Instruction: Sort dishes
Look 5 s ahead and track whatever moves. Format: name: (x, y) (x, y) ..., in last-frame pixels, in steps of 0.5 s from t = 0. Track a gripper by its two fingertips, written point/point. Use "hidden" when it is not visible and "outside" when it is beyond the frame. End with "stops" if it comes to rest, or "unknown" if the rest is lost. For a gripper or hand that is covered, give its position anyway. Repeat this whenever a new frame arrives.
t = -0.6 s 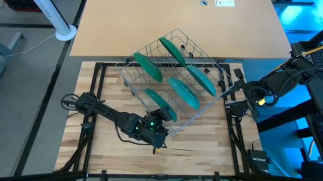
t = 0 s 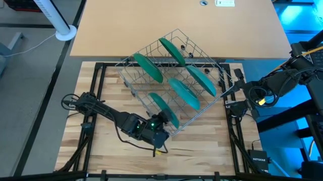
robot's left gripper: (171, 113)/(170, 114) (168, 117)/(166, 119) (165, 125)/(164, 129) (150, 123)/(152, 129) (128, 111)/(130, 117) (128, 111)/(131, 116) (149, 133)/(150, 137) (150, 127)/(149, 132) (135, 118)/(134, 122) (133, 111)/(133, 116) (133, 113)/(133, 117)
robot's right gripper: (224, 106)/(221, 98) (224, 106)/(221, 98) (223, 106)/(221, 98) (222, 107)/(219, 99) (223, 107)/(220, 100) (223, 117)/(219, 111) (222, 117)/(218, 110) (217, 121)/(214, 114) (218, 123)/(214, 117) (211, 129)/(207, 123) (210, 133)/(206, 128)

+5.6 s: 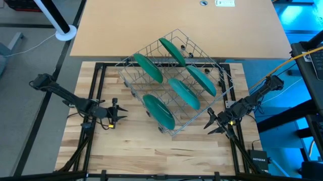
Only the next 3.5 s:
robot's left gripper: (128, 112)/(127, 116) (127, 109)/(127, 114) (123, 104)/(123, 109) stops
robot's right gripper: (208, 134)/(204, 129) (207, 134)/(204, 129) (205, 132)/(202, 127) (205, 132)/(202, 128) (205, 132)/(202, 128) (205, 132)/(202, 128) (201, 125)/(200, 119) (201, 123)/(199, 118)

